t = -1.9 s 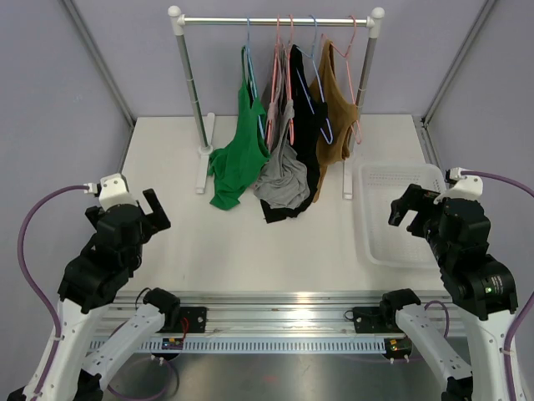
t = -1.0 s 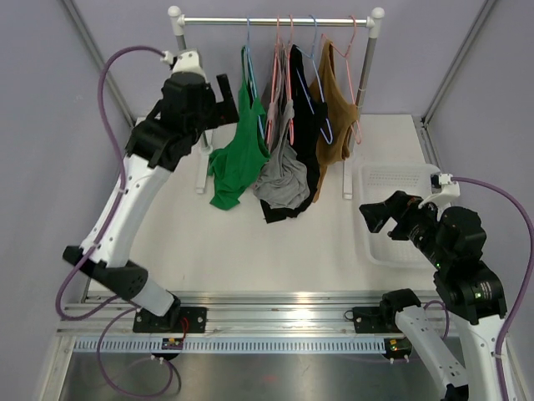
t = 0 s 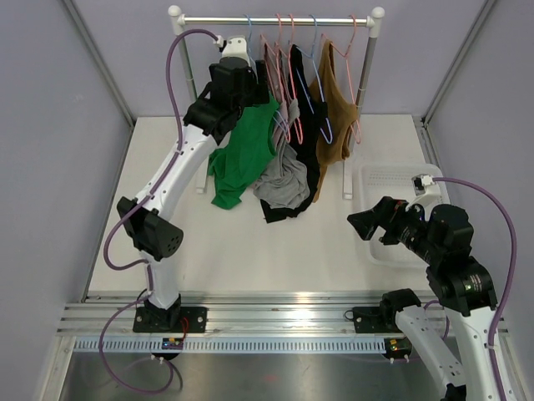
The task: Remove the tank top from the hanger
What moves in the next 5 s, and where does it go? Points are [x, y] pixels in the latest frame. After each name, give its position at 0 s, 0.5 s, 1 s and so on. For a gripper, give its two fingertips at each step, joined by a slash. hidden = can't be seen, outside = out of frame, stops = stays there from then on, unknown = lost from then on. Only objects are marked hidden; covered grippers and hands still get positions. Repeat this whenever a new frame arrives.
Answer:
green tank top: [244, 148] [242, 149] [240, 150] [238, 150] [238, 149] [237, 149] [230, 139] [220, 134] [209, 186] [219, 229] [223, 234]
blue wire hanger: [261, 84] [256, 84] [250, 84] [247, 84] [248, 83] [245, 82] [228, 70] [210, 82] [192, 164] [203, 222] [209, 234]
robot's left gripper: [234, 89]/[262, 86] [234, 82]/[264, 78] [249, 85]/[254, 85] [242, 84]/[247, 84] [242, 81]/[249, 80] [245, 79]/[246, 79] [233, 67]/[234, 67] [209, 68]/[210, 68] [188, 163]/[189, 163] [215, 233]/[215, 233] [219, 234]/[219, 234]
robot's right gripper: [349, 216]/[374, 217] [348, 217]/[372, 217] [349, 217]/[373, 217] [347, 218]/[370, 217] [345, 218]/[368, 217] [344, 218]/[366, 217] [343, 217]/[365, 216] [343, 213]/[365, 212] [322, 186]/[336, 184] [245, 206]/[265, 204] [245, 208]/[259, 208]

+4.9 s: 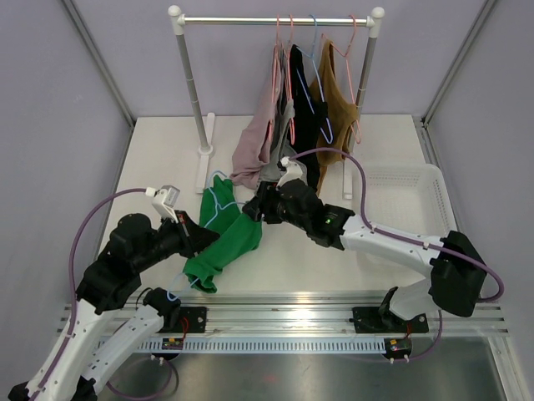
green tank top: [223, 234] [226, 234] [232, 227] [253, 231] [278, 254] [287, 267] stops
blue wire hanger: [209, 234] [213, 235] [222, 214] [229, 138] [204, 100] [194, 116] [212, 117] [212, 75] [216, 74] [224, 75] [224, 75]
robot's left gripper: [219, 234]/[219, 234] [218, 235]/[218, 235] [221, 238]/[221, 238] [211, 170]/[211, 170] [205, 122]/[205, 122] [203, 158]/[203, 158] [217, 126]/[217, 126] [215, 78]/[215, 78] [219, 72]/[219, 72] [199, 79]/[227, 74] [153, 126]/[186, 116]
robot's right gripper: [244, 208]/[260, 207] [259, 207]/[259, 207] [298, 194]/[298, 194] [310, 187]/[310, 187] [322, 221]/[322, 221] [279, 246]/[295, 240] [299, 221]/[328, 214] [308, 224]/[337, 218] [306, 232]/[335, 225] [287, 241]/[313, 231] [272, 261]/[297, 247]

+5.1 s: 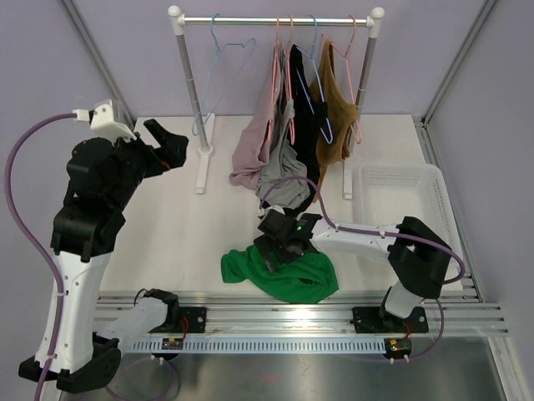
green tank top: [285, 268] [302, 251] [354, 201] [403, 193] [395, 209] [391, 216] stops
dusty pink tank top: [255, 140] [255, 140] [255, 140] [255, 140] [255, 140] [255, 140] [255, 140] [255, 139] [255, 138] [250, 125] [224, 154]
pink wire hanger: [274, 84] [274, 84] [274, 84] [274, 84] [274, 84] [274, 84] [273, 84] [271, 83] [269, 82] [246, 64] [205, 98]
robot's left gripper: [154, 146]/[186, 137] [145, 189]/[178, 184] [137, 205]/[171, 198] [137, 197]/[172, 191] [176, 137]/[210, 136] [235, 97]/[267, 99] [262, 79]/[277, 81] [266, 78]/[273, 79] [269, 82]/[270, 82] [251, 65]/[252, 65] [210, 93]/[211, 93]
robot's right gripper: [272, 267]/[296, 253] [281, 258]/[282, 257] [335, 177]/[336, 177] [411, 170]/[411, 170] [385, 181]/[417, 189] [356, 184]/[381, 190] [349, 198]/[371, 200] [349, 201]/[371, 203] [349, 202]/[372, 202] [350, 201]/[372, 202] [351, 195]/[374, 193]

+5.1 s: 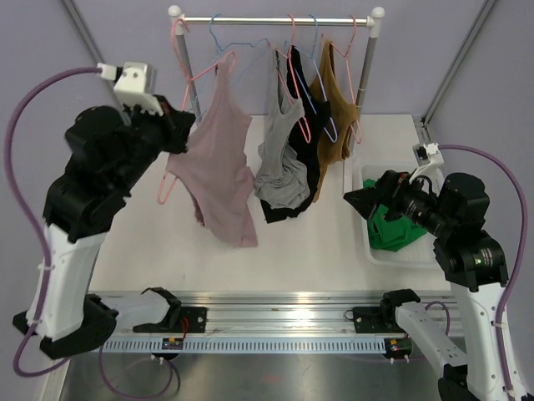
dusty pink tank top: [217, 163] [225, 213] [229, 244] [230, 244] [240, 238] [270, 242] [313, 268] [320, 278] stops
pink wire hanger: [194, 109] [211, 183] [221, 229] [225, 231] [229, 210] [222, 146] [213, 120] [218, 139] [230, 108] [234, 80] [229, 80]
robot's left gripper: [192, 114]/[193, 114] [212, 214]/[212, 214] [229, 230]/[229, 230] [229, 232]/[229, 232] [224, 235]/[224, 235] [217, 168]/[217, 169] [211, 139]/[211, 140] [223, 152]/[224, 152] [235, 99]/[235, 99] [232, 78]/[233, 77] [227, 89]/[235, 87]
robot's right gripper: [346, 193]/[368, 191] [304, 192]/[316, 190] [261, 211]/[281, 208] [278, 204]/[278, 204] [306, 197]/[306, 197] [331, 187]/[331, 187] [307, 218]/[307, 218] [313, 253]/[328, 250] [317, 245]/[345, 239] [316, 250]/[341, 243] [308, 252]/[336, 246]

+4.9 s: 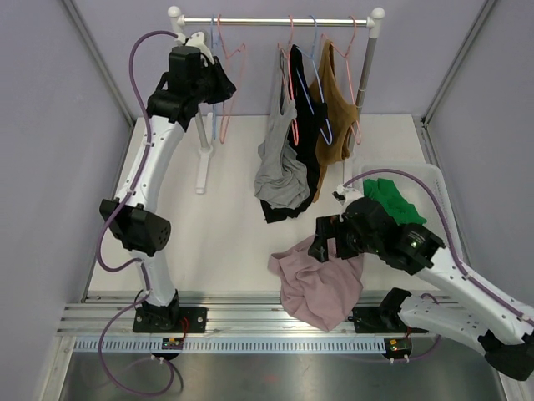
dusty pink tank top: [320, 278] [320, 279] [317, 274] [332, 248] [394, 198] [394, 217] stops
pink wire hanger: [290, 84] [290, 84] [290, 84] [290, 84] [290, 84] [290, 84] [290, 84] [290, 84] [289, 83] [284, 82] [262, 75]
robot's left gripper: [229, 89]/[234, 87] [211, 87]/[235, 82] [182, 129]/[211, 128] [154, 169]/[186, 170] [157, 176]/[190, 177] [175, 151]/[207, 152] [223, 122]/[256, 125] [264, 91]/[298, 92] [280, 82]/[291, 83] [280, 77]/[280, 77] [256, 60]/[257, 60]
robot's right gripper: [310, 251]/[336, 245] [303, 268]/[332, 261] [306, 277]/[311, 276] [318, 228]/[320, 228] [402, 179]/[405, 180] [381, 210]/[409, 220] [385, 172]/[414, 186] [358, 194]/[381, 204] [357, 205]/[378, 212] stops

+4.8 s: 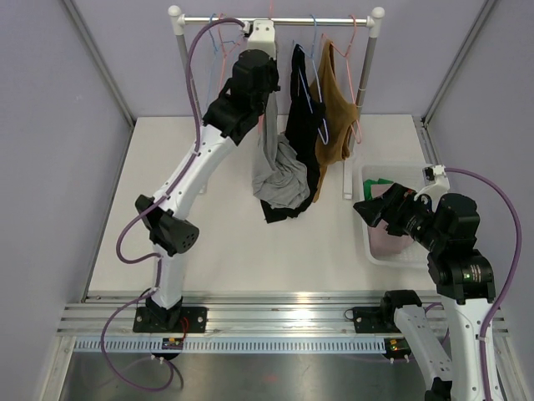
gray tank top: [277, 153] [271, 156] [253, 167] [247, 199] [249, 222] [250, 224] [251, 224] [252, 224] [258, 218] [256, 216] [262, 214]
pink wire hanger: [267, 68] [251, 89] [222, 112] [217, 153] [229, 193] [233, 198] [235, 197] [237, 197] [236, 205] [238, 182] [246, 114]
robot's left gripper: [265, 66]/[266, 66] [248, 73]/[248, 73] [215, 115]/[215, 115] [183, 153]/[183, 153] [227, 195]/[228, 195] [226, 193]/[226, 193] [229, 192]/[229, 192] [233, 193]/[233, 193] [232, 197]/[232, 197] [225, 196]/[226, 196] [233, 120]/[234, 120]
robot's right gripper: [356, 204]/[378, 210] [355, 201]/[378, 204] [339, 194]/[351, 190] [311, 195]/[321, 188] [268, 189]/[286, 185] [269, 181]/[284, 178] [265, 178]/[284, 174] [276, 175]/[278, 175] [294, 172]/[294, 172] [309, 171]/[309, 171] [317, 208]/[317, 208]

